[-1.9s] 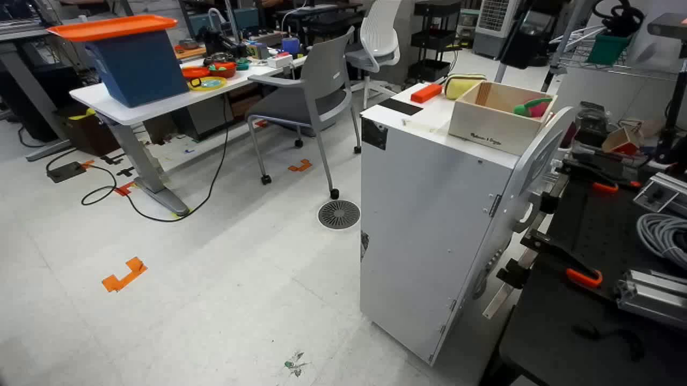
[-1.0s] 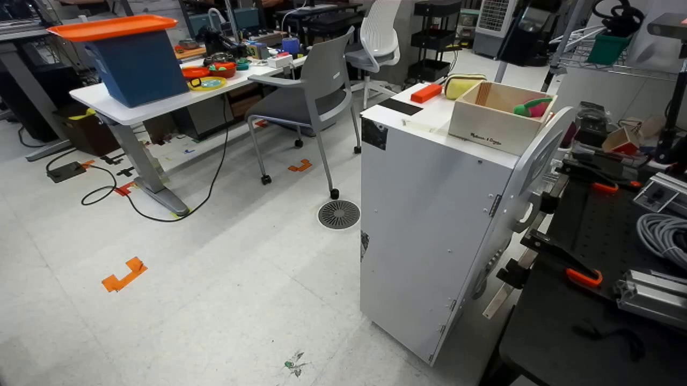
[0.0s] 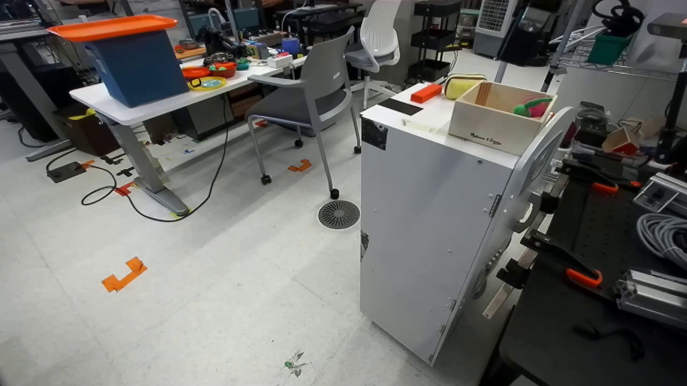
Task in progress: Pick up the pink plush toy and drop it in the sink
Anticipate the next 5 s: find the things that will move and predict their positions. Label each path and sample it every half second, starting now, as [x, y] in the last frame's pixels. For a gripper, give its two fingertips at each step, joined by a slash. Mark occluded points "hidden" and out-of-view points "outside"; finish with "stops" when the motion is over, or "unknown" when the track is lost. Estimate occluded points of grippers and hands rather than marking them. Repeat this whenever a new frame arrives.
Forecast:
gripper: [505, 59]/[510, 63] [505, 59]/[510, 64] [504, 54]/[510, 58] [527, 1]/outside outside outside outside outside outside outside outside

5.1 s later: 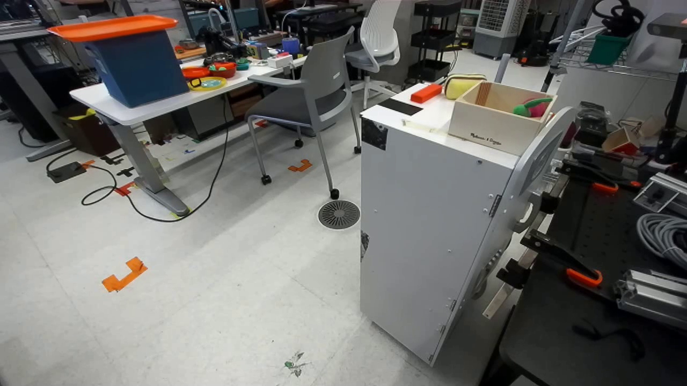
gripper: outside outside outside [594, 7]/[566, 9] [581, 23]/[562, 29] [582, 27]/[566, 36] [572, 32]/[555, 43] [556, 41]/[538, 52] [556, 55]/[538, 67] [550, 65]/[532, 75] [539, 68]/[524, 74]

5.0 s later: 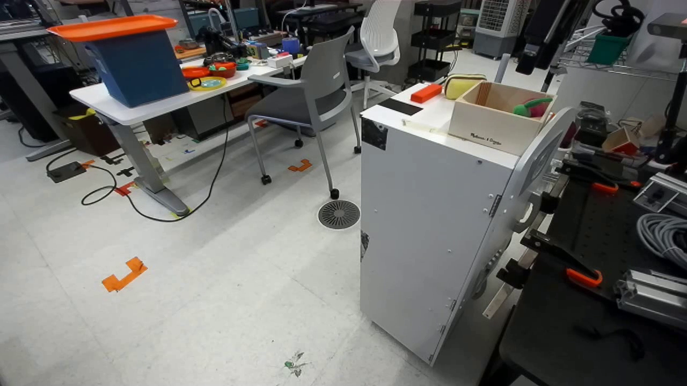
pink plush radish with green leaves: [531, 114] [531, 114] [531, 114] [531, 114] [531, 115] [527, 116] [524, 112] [523, 110] [522, 110] [517, 111] [514, 116]
gripper: [539, 68]/[524, 74] [536, 70]/[523, 74] [538, 85]/[523, 92] [542, 94]/[525, 104] [545, 94]/[527, 106] [541, 99]/[529, 107] [535, 106]/[534, 107] [535, 107]/[533, 108] [534, 107]/[534, 107] [531, 102]/[530, 102] [523, 83]/[523, 84]

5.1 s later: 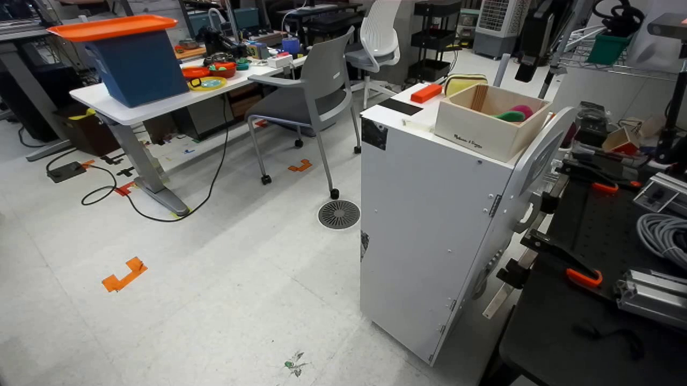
pink plush radish with green leaves: [514, 118] [514, 118] [514, 118] [514, 118] [514, 118] [514, 118] [515, 118] [514, 117] [512, 115] [507, 107] [501, 93]
gripper: [523, 80]/[522, 80] [528, 73]/[518, 79] [533, 70]/[514, 78] [529, 90]/[511, 95] [526, 95]/[507, 101] [526, 99]/[507, 105] [526, 106]/[507, 113] [518, 117]/[507, 121] [511, 118]/[509, 119] [506, 113]/[504, 114] [500, 91]/[499, 92]

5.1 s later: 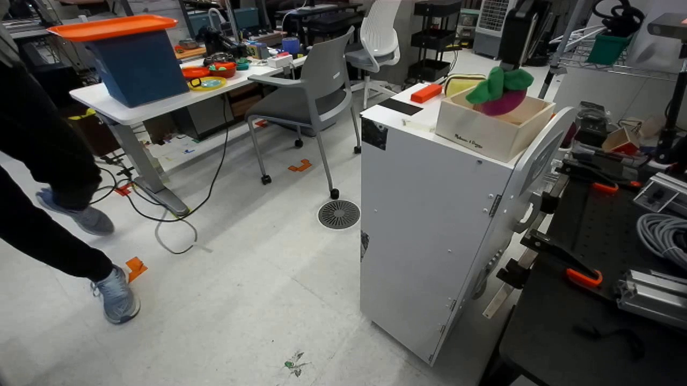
pink plush radish with green leaves: [500, 91] [505, 84] [516, 70] [535, 55] [552, 38] [565, 20] [566, 17] [569, 9] [579, 1] hidden hidden
gripper: [501, 89]/[499, 90] [504, 81]/[503, 83] [517, 66]/[515, 68] [539, 51]/[536, 53] [561, 34]/[557, 35] [573, 15]/[569, 16] [571, 19]/[567, 20] [578, 0]/[573, 1] outside outside outside

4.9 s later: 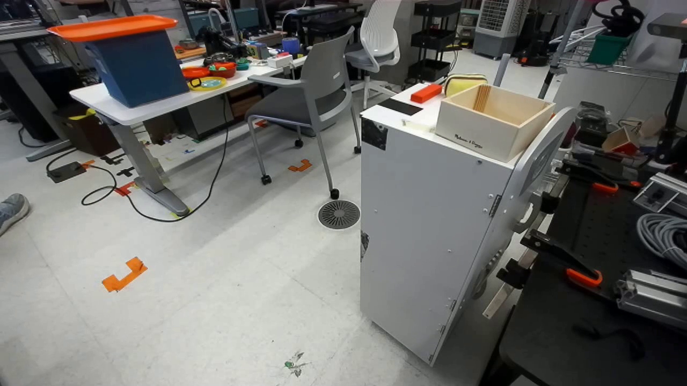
pink plush radish with green leaves: hidden [596, 1] [583, 3] [580, 3] [579, 9] [577, 7] [567, 7] [543, 15] [522, 26] [511, 35] hidden
gripper: outside outside outside outside [589, 8]/[583, 8] [586, 7]/[581, 7] [574, 6]/[569, 6] [552, 14]/[547, 15] [527, 27]/[522, 27] [517, 36]/[513, 35] [527, 43]/[508, 41]

